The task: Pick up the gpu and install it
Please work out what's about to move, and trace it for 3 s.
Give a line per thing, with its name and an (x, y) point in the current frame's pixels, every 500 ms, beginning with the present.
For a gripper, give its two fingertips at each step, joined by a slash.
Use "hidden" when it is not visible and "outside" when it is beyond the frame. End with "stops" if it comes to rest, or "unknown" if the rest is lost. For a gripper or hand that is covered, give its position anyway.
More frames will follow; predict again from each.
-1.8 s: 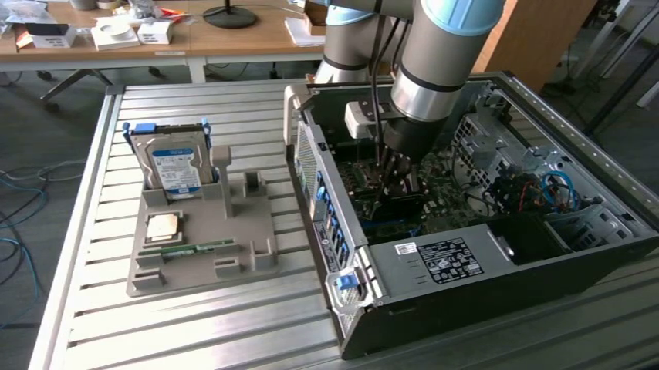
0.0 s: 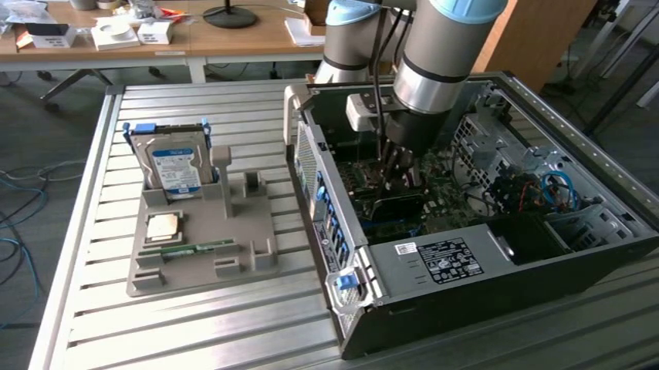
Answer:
gripper: (385, 193)/(385, 193) (386, 189)/(386, 189) (388, 184)/(388, 185) (389, 180)/(389, 180) (390, 176)/(390, 176) (392, 172)/(392, 172) (392, 170)/(392, 170)

